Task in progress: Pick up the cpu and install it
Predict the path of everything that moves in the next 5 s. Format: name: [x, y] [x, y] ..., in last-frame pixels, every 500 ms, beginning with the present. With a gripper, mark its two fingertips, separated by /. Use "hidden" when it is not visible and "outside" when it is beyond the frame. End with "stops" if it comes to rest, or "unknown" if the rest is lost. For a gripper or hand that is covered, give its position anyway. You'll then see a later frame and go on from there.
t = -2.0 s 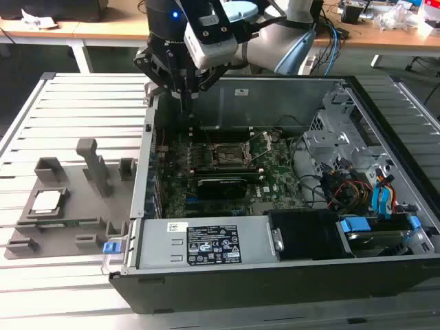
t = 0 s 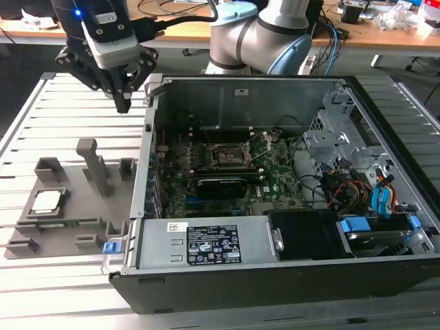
gripper: [130, 122]/[129, 122] [115, 123]/[115, 123] [100, 123]/[100, 123] [88, 123]/[88, 123] [79, 123]/[78, 123] [66, 124]/[66, 124] [58, 124]/[57, 124] [50, 124]/[50, 124] [41, 124]/[41, 124] [28, 125]/[27, 125] [17, 126]/[17, 126]

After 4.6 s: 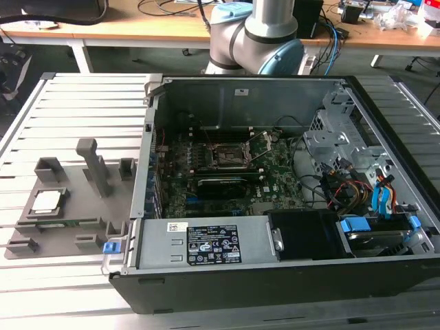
gripper: [25, 125]/[25, 125] [17, 126]/[17, 126] [17, 126]/[17, 126] [17, 126]/[16, 126] [17, 126]/[16, 126] [28, 125]/[4, 125] [30, 128]/outside [29, 131]/outside [29, 130]/outside [31, 132]/outside [32, 134]/outside

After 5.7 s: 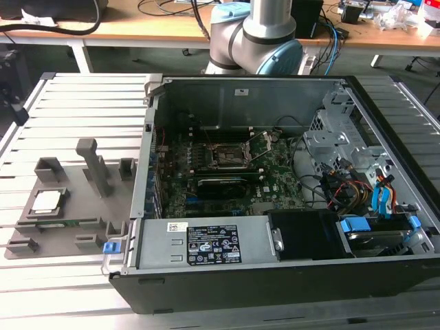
gripper: [34, 137]/[0, 138] [35, 138]/[2, 140] [36, 141]/[4, 142] [38, 143]/[5, 144] [40, 145]/[7, 147] [41, 148]/[9, 150] [43, 151]/[11, 152] [44, 152]/[13, 154] [46, 155]/[15, 156] [47, 157]/[16, 158] [48, 159]/[18, 160]

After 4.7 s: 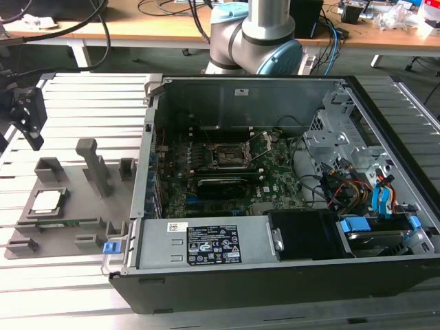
gripper: [47, 158]/[17, 159] [49, 159]/[18, 161] [50, 162]/[20, 163] [52, 164]/[22, 166] [53, 166]/[24, 168] [54, 168]/[25, 170] [55, 169]/[26, 171] [56, 171]/[28, 173] [57, 172]/[29, 174] stops

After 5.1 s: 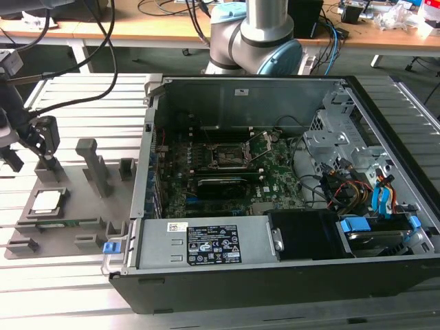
gripper: [59, 175]/[31, 177] [60, 177]/[32, 178] [61, 178]/[33, 180] [62, 180]/[35, 182] [63, 182]/[36, 183] [65, 184]/[38, 185] [65, 185]/[39, 186] [66, 186]/[39, 187] [67, 187]/[40, 189] [62, 199]/[35, 201] [67, 203]/[41, 205]

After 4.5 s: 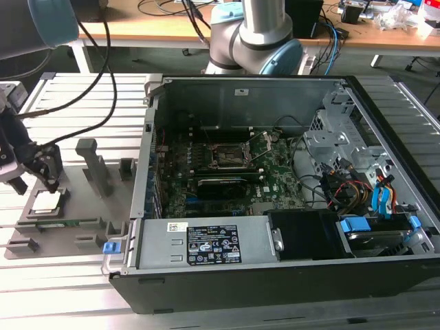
gripper: [62, 199]/[35, 201] [67, 203]/[41, 205] stops

